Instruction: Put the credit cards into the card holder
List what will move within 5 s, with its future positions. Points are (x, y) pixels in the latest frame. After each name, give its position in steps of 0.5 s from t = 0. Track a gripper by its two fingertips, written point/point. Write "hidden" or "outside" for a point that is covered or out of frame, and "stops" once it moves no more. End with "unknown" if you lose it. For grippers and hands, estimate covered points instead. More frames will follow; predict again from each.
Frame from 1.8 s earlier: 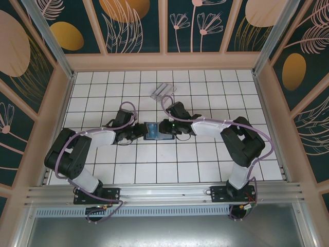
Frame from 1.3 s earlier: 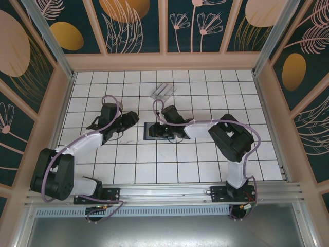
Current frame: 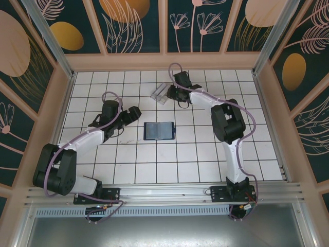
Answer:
clear plastic box of cards: (163, 93) (170, 97) (174, 98) (175, 99) (175, 99) (172, 101) (170, 103) (169, 104) (167, 105) (164, 106) (163, 106)
orange card with black stripe: hidden (172, 94) (175, 95) (176, 96) hidden (173, 98) (171, 100) (170, 101) (168, 102) hidden (166, 101)
orange card: hidden (171, 95) (174, 96) (175, 97) hidden hidden hidden hidden hidden hidden (162, 103)
robot's left gripper: (127, 118)/(138, 111) (127, 120)/(139, 114) (131, 121)/(142, 115) (130, 122)/(141, 115) (127, 121)/(138, 115) (126, 124)/(138, 118) (127, 125)/(138, 118) (129, 126)/(139, 119) (130, 127)/(140, 120) stops
robot's right gripper: (170, 94)/(174, 95) (179, 93)/(179, 93) (185, 95)/(189, 95) (179, 87)/(185, 87) (174, 94)/(181, 95) (170, 96)/(177, 97) (168, 98)/(174, 98) (168, 99)/(174, 99) (165, 98)/(171, 97) (161, 99)/(167, 97) (167, 98)/(167, 98)

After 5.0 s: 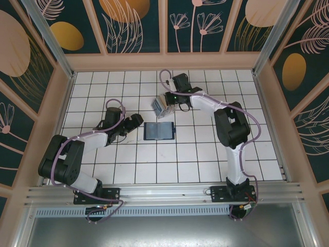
orange card with black stripe: (166, 101) (169, 98) (167, 101) (161, 106) (157, 108) (156, 111) (159, 117) (161, 123) (162, 128) stops
robot's left gripper: (132, 126)/(141, 120) (132, 125)/(142, 118) (140, 117)/(147, 111) (145, 109)/(149, 103) (148, 108)/(150, 105) (151, 108)/(151, 107) (155, 113)/(156, 113) (134, 126)/(145, 122) (137, 134)/(144, 132) stops
robot's right gripper: (167, 98)/(167, 98) (170, 96)/(171, 96) (173, 94)/(173, 94) (163, 105)/(163, 105) (159, 103)/(160, 103) (160, 108)/(162, 109) (161, 117)/(161, 117) (164, 123)/(164, 123) (165, 128)/(166, 128) stops

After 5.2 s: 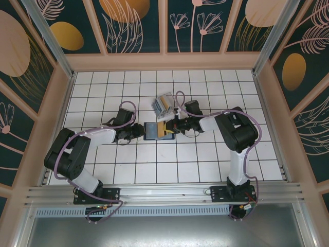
orange card with black stripe: (161, 129) (161, 130) (159, 130) (155, 131) (150, 132) (152, 132) (150, 133) (147, 136) stops
robot's left gripper: (139, 133)/(143, 132) (140, 133)/(144, 132) (140, 134)/(144, 132) (140, 133)/(144, 132) (141, 133)/(144, 132) (141, 132)/(144, 131) (142, 131)/(143, 131) (141, 132)/(143, 131) (136, 139)/(139, 138) (139, 139)/(140, 139) (140, 139)/(140, 138)
robot's right gripper: (164, 129)/(164, 129) (163, 129)/(163, 129) (160, 130)/(160, 130) (157, 131)/(157, 131) (151, 131)/(152, 132) (156, 129)/(158, 130) (154, 130)/(154, 130) (150, 134)/(152, 134) (150, 134)/(154, 134) (152, 134)/(156, 134) (151, 136)/(155, 136)

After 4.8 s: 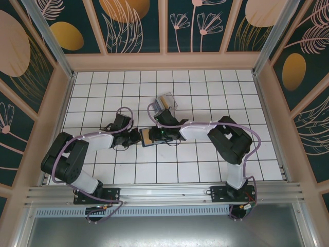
robot's left gripper: (140, 139)/(140, 138) (139, 138)/(140, 138) (132, 127)/(138, 126) (136, 133)/(142, 131) (138, 134)/(143, 132) (139, 134)/(144, 133) stops
robot's right gripper: (151, 136)/(155, 136) (152, 134)/(157, 134) (160, 125)/(165, 125) (163, 134)/(168, 134) (160, 135)/(165, 134) (161, 134)/(166, 133) (158, 135)/(163, 134) (157, 132)/(160, 132) (158, 132)/(163, 131) (162, 130)/(167, 130) (162, 131)/(168, 131)

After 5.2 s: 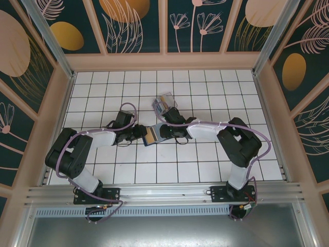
robot's right gripper: (163, 132)/(169, 132) (163, 133)/(169, 132) (164, 133)/(170, 133) (162, 134)/(166, 134) (159, 133)/(162, 133) (165, 129)/(170, 130) (168, 133)/(173, 134) (167, 135)/(172, 136) (167, 135)/(172, 135) (167, 135)/(170, 135) (160, 134)/(164, 135)

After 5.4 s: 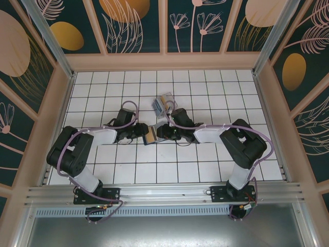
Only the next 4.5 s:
clear plastic box of cards: (165, 105) (165, 105) (165, 105) (165, 105) (164, 106) (163, 107) (162, 107) (161, 108) (159, 109) (163, 109)
robot's left gripper: (142, 132)/(147, 130) (129, 129)/(136, 125) (127, 130)/(132, 127) (133, 130)/(138, 128) (132, 127)/(137, 125) (131, 128)/(137, 125) (131, 130)/(138, 127) stops
robot's right gripper: (157, 134)/(161, 134) (147, 137)/(150, 137) (151, 129)/(155, 129) (157, 122)/(162, 122) (167, 91)/(173, 91) (163, 100)/(168, 100) (160, 103)/(165, 103) (161, 104)/(165, 104) (164, 104)/(164, 104) (172, 103)/(172, 103)

